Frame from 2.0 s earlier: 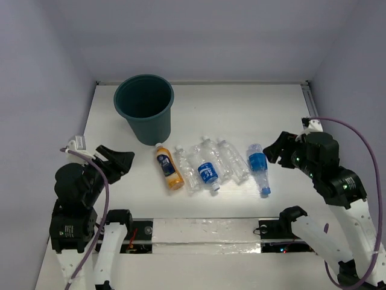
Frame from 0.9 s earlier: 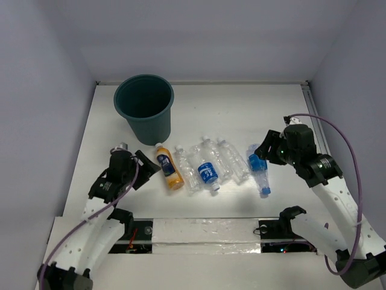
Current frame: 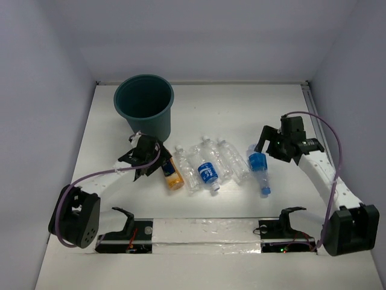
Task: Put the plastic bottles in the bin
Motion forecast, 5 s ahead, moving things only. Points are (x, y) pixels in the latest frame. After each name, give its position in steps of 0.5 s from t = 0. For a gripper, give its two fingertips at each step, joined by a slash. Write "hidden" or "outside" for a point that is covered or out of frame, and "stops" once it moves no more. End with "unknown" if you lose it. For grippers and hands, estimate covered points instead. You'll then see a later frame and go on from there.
orange bottle: (169, 167) (166, 171) (162, 171) (155, 88) (150, 102) (148, 116) stops
bottle with blue cap and light blue label: (259, 168) (259, 168) (258, 166) (267, 139) (233, 105) (179, 76) (154, 95) (151, 107) (156, 112) stops
clear bottle: (188, 170) (188, 170) (187, 170) (183, 172) (183, 172) (183, 172) (184, 171) (183, 171) (179, 166) (168, 133) (136, 85)
clear bottle: (234, 161) (234, 161) (232, 158) (230, 153) (232, 154) (234, 153) (234, 153) (234, 153) (234, 153) (235, 152) (237, 141)
left gripper: (161, 145)/(171, 158) (159, 151)/(168, 162) (151, 150)/(165, 161) (138, 63)/(158, 76) (138, 48)/(154, 71) (131, 103)/(145, 114) (153, 133)/(170, 151) (170, 140)/(185, 159) (169, 147)/(182, 155) (157, 113)/(169, 119) (127, 63)/(140, 71)
right gripper: (256, 150)/(268, 155) (250, 152)/(267, 158) (252, 150)/(266, 153) (263, 123)/(277, 127) (229, 82)/(246, 90) (177, 53)/(194, 65) (154, 64)/(171, 75) (213, 99)/(221, 107) (229, 135)/(242, 136) (224, 143)/(238, 144) (226, 133)/(239, 135)

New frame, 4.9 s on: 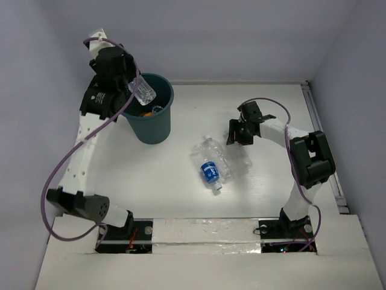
orange bottle: (147, 118) (151, 117) (152, 117) (152, 117) (152, 117) (152, 117) (152, 117) hidden (152, 116) stops
bottle with blue cap and light blue label: (156, 112) (157, 104) (159, 103) (159, 103) (157, 101) (157, 101) (157, 101) (157, 101) (157, 100) (157, 98) (157, 97)
clear bottle: (135, 82) (142, 99) (145, 100) stops
clear bottle: (238, 151) (233, 105) (188, 82) (149, 86) (132, 99) stops
bottle with white cap and dark blue label: (207, 166) (207, 166) (207, 166) (207, 166) (207, 166) (207, 166) (203, 165) (185, 138) (143, 78) (144, 93) (143, 100)
clear bottle: (219, 158) (220, 157) (220, 157) (220, 157) (220, 157) (220, 157) (220, 157) (219, 158) (217, 141) (197, 103) (176, 80)
left gripper: (125, 65)/(138, 71) (137, 52)/(149, 73) (139, 81)/(156, 105) (151, 133)/(171, 154) (177, 149)/(195, 172) (193, 140)/(207, 162) (197, 146)/(207, 157) (175, 113)/(191, 127) (125, 45)/(143, 62) (135, 52)/(149, 73) (132, 58)/(148, 83)
right gripper: (227, 144)/(239, 144) (223, 94)/(236, 101) (180, 69)/(196, 79) (143, 68)/(160, 79) (154, 85)/(166, 95) (199, 125)/(213, 130) (213, 146)/(227, 146) (209, 150)/(222, 149) (207, 134)/(221, 136) (188, 92)/(203, 101) (167, 69)/(182, 81)

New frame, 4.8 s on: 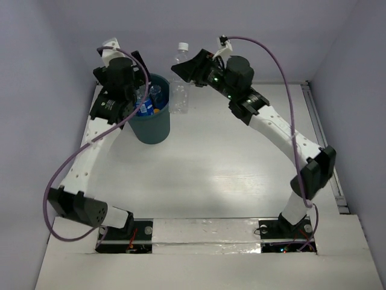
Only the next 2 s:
clear bottle: (180, 80) (166, 79) (160, 84) (157, 89) (157, 89)
left gripper: (136, 51)/(150, 79) (123, 69)/(145, 93) (119, 72)/(145, 94) (123, 77)/(143, 96) (134, 104)/(134, 115)
right gripper: (171, 68)/(188, 80) (159, 69)/(173, 81) (152, 78)/(166, 88) (178, 94)/(189, 104) (262, 115)/(267, 134)

